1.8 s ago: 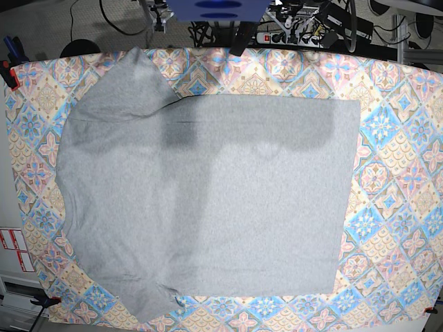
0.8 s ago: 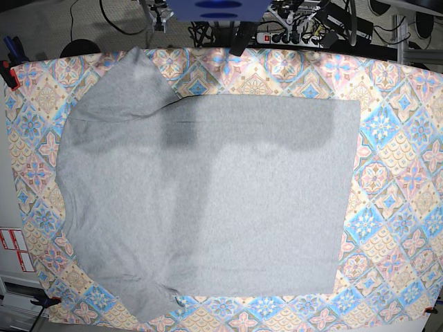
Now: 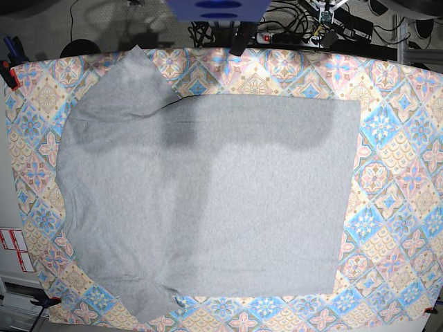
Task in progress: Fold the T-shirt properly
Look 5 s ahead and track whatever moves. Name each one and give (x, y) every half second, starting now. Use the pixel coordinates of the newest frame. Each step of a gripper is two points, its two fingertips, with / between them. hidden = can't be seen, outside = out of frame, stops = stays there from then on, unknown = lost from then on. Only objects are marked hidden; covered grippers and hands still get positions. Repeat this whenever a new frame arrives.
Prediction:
robot's left gripper: (321, 3)/(320, 3) (320, 27)/(320, 27) (338, 72)/(332, 72) (337, 104)/(325, 109) (346, 89)/(338, 100) (340, 107)/(337, 113) (335, 107)/(334, 108) (335, 107)/(334, 108) (335, 107)/(334, 108) (335, 107)/(334, 108) (335, 99)/(334, 100)
robot's right gripper: outside outside (75, 35)/(75, 35) (90, 52)/(90, 52) (91, 56)/(90, 56) (91, 56)/(91, 56) (100, 65)/(93, 64) (117, 87)/(106, 82) (121, 73)/(111, 68) (153, 79)/(145, 74) (125, 67)/(124, 67)

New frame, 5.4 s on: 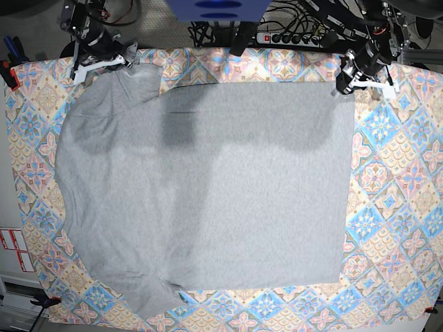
grey T-shirt: (201, 185) (201, 183) (201, 182) (201, 182) (201, 182) (201, 181) (204, 176) (205, 173) (205, 187) (205, 200) (205, 208)
robot's left gripper: (339, 84)/(338, 85) (341, 84)/(340, 85) (341, 85)/(340, 85) (341, 85)/(340, 85) (341, 85)/(340, 86) (341, 85)/(340, 85) (344, 82)/(343, 83) (350, 73)/(350, 74) (355, 108)/(354, 109) (353, 151)/(352, 151) (339, 193)/(338, 194)
robot's right gripper: (122, 59)/(121, 59) (116, 68)/(115, 67) (118, 68)/(107, 60) (114, 73)/(104, 65) (109, 70)/(99, 61) (122, 74)/(113, 67) (122, 61)/(121, 60) (108, 65)/(107, 65) (105, 131)/(104, 131) (107, 168)/(107, 167) (109, 196)/(109, 196)

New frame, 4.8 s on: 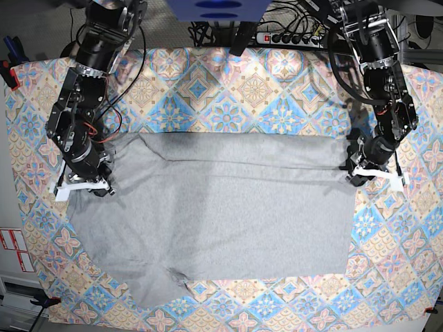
grey T-shirt: (205, 208) (205, 209) (205, 209) (205, 209) (206, 209) (206, 209) (206, 209) (206, 209) (206, 209) (205, 189) (204, 169)
robot's left gripper: (352, 180)/(351, 181) (339, 194)/(338, 195) (343, 184)/(339, 187) (357, 158)/(346, 169) (350, 138)/(341, 149) (347, 141)/(340, 153) (340, 148)/(339, 148) (338, 147)/(338, 148) (338, 147)/(338, 147) (340, 135)/(339, 135) (343, 102)/(342, 102)
robot's right gripper: (111, 186)/(110, 186) (115, 200)/(114, 199) (118, 203)/(115, 199) (109, 177)/(104, 170) (102, 154)/(98, 148) (103, 153)/(98, 147) (103, 147)/(99, 141) (89, 134)/(84, 120) (96, 157)/(92, 142) (94, 134)/(93, 133) (83, 107)/(83, 106)

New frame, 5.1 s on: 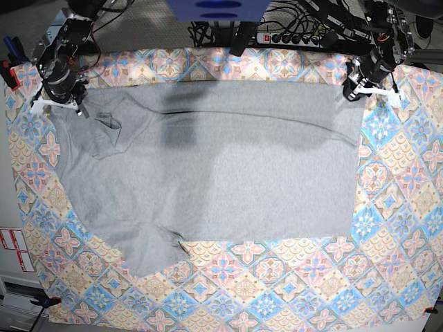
grey T-shirt: (204, 165) (205, 151) stops
robot's left gripper: (347, 95)/(347, 95) (352, 84)/(351, 85) (350, 80)/(348, 81) (350, 78)/(342, 87) (354, 74)/(346, 84) (383, 79)/(374, 89) (389, 164)/(377, 173) (362, 200)/(350, 210) (358, 201)/(345, 210) (353, 194)/(341, 204) (335, 194)/(334, 194)
robot's right gripper: (82, 101)/(82, 100) (81, 83)/(81, 82) (84, 82)/(83, 80) (87, 82)/(84, 73) (72, 60)/(70, 51) (52, 94)/(49, 84) (73, 158)/(67, 150) (87, 178)/(79, 170) (88, 176)/(80, 169) (88, 175)/(80, 168) (88, 169)/(81, 161)

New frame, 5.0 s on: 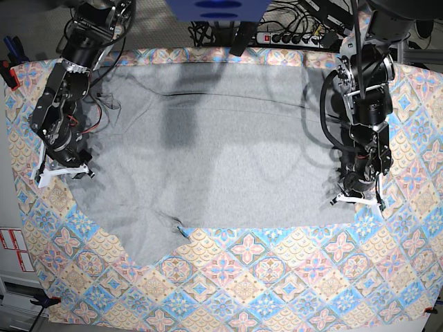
grey T-shirt: (205, 150) (204, 149) (203, 148) (203, 148) (203, 148) (203, 148) (202, 148) (204, 135) (204, 124) (203, 116) (201, 113)
robot's left gripper: (335, 194)/(334, 194) (336, 190)/(335, 191) (339, 182)/(338, 182) (339, 180)/(338, 180) (339, 180)/(338, 180) (339, 180)/(338, 181) (339, 179)/(338, 180) (350, 175)/(349, 175) (368, 161)/(367, 161) (365, 138)/(364, 138) (358, 112)/(357, 112)
robot's right gripper: (88, 169)/(81, 161) (69, 169)/(61, 162) (63, 187)/(53, 182) (77, 184)/(59, 180) (80, 181)/(61, 176) (91, 182)/(90, 182) (75, 190)/(75, 190) (66, 178)/(65, 177) (53, 159)/(52, 159) (51, 143)/(50, 143) (52, 135)/(51, 135)

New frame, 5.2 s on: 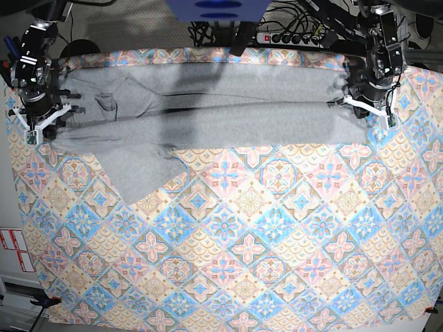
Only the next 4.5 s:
robot's left gripper: (358, 112)/(357, 112) (360, 109)/(352, 112) (351, 114)/(345, 118) (353, 117)/(346, 123) (360, 110)/(348, 118) (361, 108)/(350, 116) (361, 108)/(349, 116) (376, 114)/(365, 123) (376, 120)/(365, 129) (376, 120)/(365, 129)
robot's right gripper: (53, 130)/(52, 130) (57, 122)/(48, 121) (36, 162)/(27, 159) (98, 162)/(88, 164) (106, 180)/(90, 182) (120, 173)/(105, 176) (124, 171)/(117, 173) (117, 168)/(116, 168) (123, 138)/(123, 138) (127, 107)/(126, 107)

